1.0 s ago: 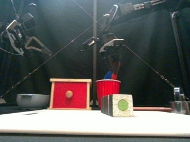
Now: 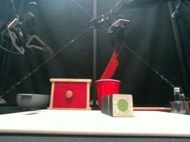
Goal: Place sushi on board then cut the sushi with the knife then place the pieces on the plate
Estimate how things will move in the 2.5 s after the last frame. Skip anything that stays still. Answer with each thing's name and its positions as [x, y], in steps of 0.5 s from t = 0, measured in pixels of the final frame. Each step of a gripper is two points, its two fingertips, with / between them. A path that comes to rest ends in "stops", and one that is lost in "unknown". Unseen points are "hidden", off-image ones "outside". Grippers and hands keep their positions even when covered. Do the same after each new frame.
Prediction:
red plastic knife: [112, 64] [115, 48] [111, 39] [109, 46] [108, 52] [107, 55]
left gripper: [52, 53]/[31, 55] [56, 44]/[36, 49] [57, 42]/[39, 48] [67, 44]/[61, 52] [78, 46]/[77, 55] [86, 48]/[81, 56]
right gripper: [118, 53]/[115, 52] [124, 37]/[122, 36] [125, 32]/[124, 31] [125, 40]/[124, 38] [125, 46]/[124, 45] [124, 49]/[124, 47]

